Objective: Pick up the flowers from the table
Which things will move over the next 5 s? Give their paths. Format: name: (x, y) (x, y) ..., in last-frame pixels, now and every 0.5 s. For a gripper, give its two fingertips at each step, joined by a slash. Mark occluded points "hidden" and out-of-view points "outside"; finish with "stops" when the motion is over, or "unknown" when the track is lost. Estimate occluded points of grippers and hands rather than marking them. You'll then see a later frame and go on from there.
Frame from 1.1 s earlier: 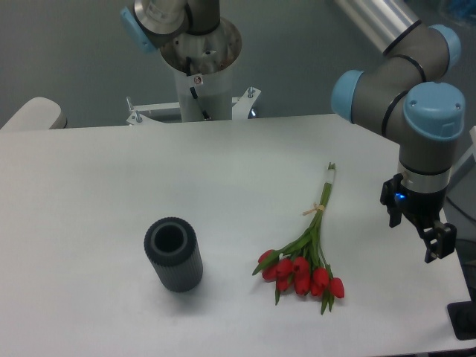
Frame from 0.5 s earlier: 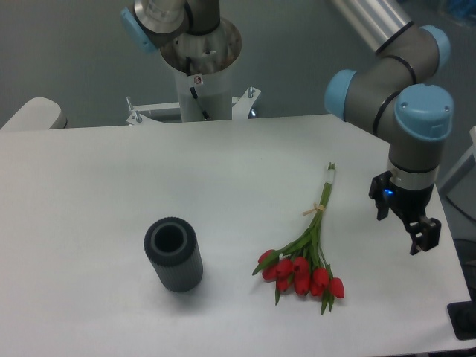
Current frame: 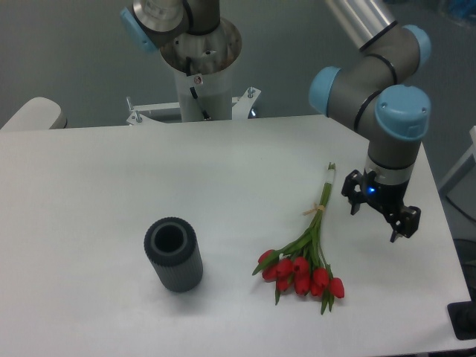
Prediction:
bouquet of red tulips: (306, 253) (306, 253) (306, 253) (306, 253) (306, 253) (307, 253) (308, 256) (310, 263) (294, 269) (285, 261) (287, 242)
gripper: (394, 238)/(356, 214) (364, 228)/(325, 211) (335, 233)/(297, 220) (326, 240)/(289, 228) (325, 246)/(288, 233) (316, 247)/(296, 240) (317, 249)/(304, 245) (325, 254)/(311, 250) (313, 275)/(296, 269) (280, 276)/(262, 266) (279, 262)/(260, 249)

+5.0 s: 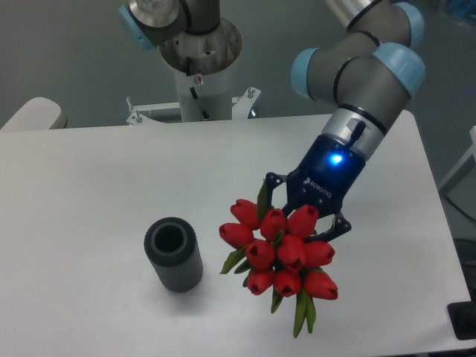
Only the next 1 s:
bouquet of red tulips: (287, 242) (309, 219) (309, 212)
gripper: (279, 262)/(260, 249) (303, 244)/(284, 231) (299, 241)/(280, 228)

